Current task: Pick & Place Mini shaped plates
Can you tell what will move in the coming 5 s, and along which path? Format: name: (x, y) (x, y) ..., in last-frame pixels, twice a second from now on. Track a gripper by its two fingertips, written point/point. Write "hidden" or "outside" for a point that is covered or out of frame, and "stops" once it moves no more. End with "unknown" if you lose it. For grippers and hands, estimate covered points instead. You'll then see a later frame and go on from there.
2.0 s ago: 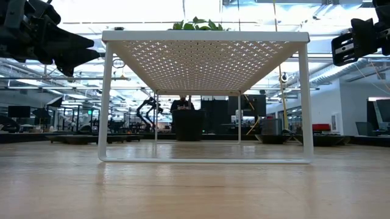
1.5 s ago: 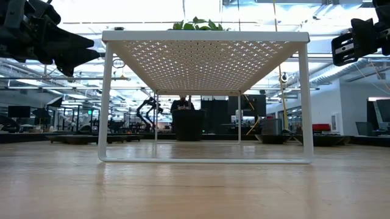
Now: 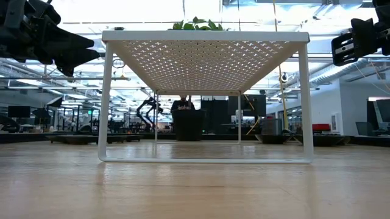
small black plate: (312, 139) (312, 139) (312, 139) (312, 139) (312, 139) (312, 139) (312, 139) (312, 138) (310, 135) (303, 132) (284, 112)
robot's right gripper: (375, 16)/(354, 26) outside (321, 16)/(314, 27) (293, 49)/(303, 61) (306, 103)/(323, 103) (308, 126)/(326, 127) (312, 135)/(332, 136) (308, 134)/(320, 136) (315, 141)/(316, 141) (312, 136)/(312, 136) (296, 113)/(296, 113)

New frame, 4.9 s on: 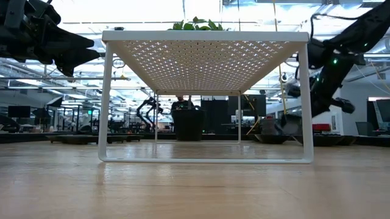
small black plate: (291, 125) (257, 61) hidden hidden hidden hidden hidden hidden hidden hidden hidden
robot's right gripper: (302, 120)/(302, 120) (269, 71)/(269, 71) (238, 32)/(238, 32) (235, 66)/(235, 66) (236, 70)/(236, 70) (240, 73)/(246, 77) (261, 104)/(273, 106) (272, 124)/(285, 127) (268, 131)/(282, 135) (270, 134)/(282, 137) (272, 135)/(277, 136)

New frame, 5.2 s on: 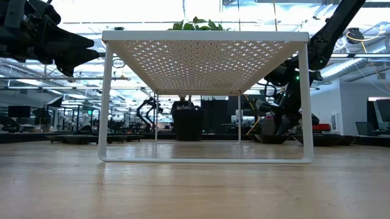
small black plate: (264, 137) (263, 137) (262, 137) (258, 137) (258, 137) (259, 136) (257, 131) (244, 89) hidden hidden hidden
robot's right gripper: (274, 135)/(276, 135) (272, 133)/(273, 133) (266, 134)/(277, 137) (260, 130)/(266, 133) (263, 134)/(268, 136) (265, 139)/(269, 140) (261, 132)/(261, 132) (244, 85)/(244, 85) (224, 38)/(224, 38) (224, 59)/(224, 59) (228, 66)/(228, 66)

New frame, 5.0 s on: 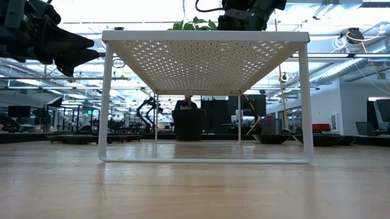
small black dish: (272, 139) (272, 139) (272, 139) (272, 139) (273, 138) (274, 136) (275, 134) (263, 92) hidden hidden hidden
robot's right gripper: (228, 66)/(228, 66) (234, 59)/(236, 63) (276, 90)/(279, 90) (269, 127)/(272, 126) (271, 136)/(274, 135) (271, 139)/(272, 138) (267, 128)/(267, 128) (256, 80)/(256, 80) (233, 31)/(233, 31) (219, 55)/(219, 55) (218, 53)/(218, 53)

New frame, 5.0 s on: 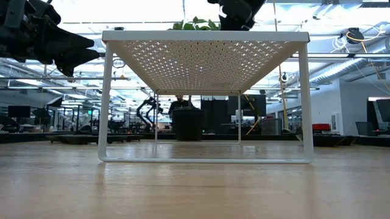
robot's right gripper: (218, 53)/(218, 53) (222, 58)/(222, 58) (216, 53)/(217, 53) (254, 45)/(255, 47) (290, 94)/(293, 94) (303, 128)/(306, 127) (306, 139)/(310, 137) (304, 134)/(308, 132) (304, 129)/(308, 128) (304, 129)/(308, 127) (307, 131)/(311, 129)

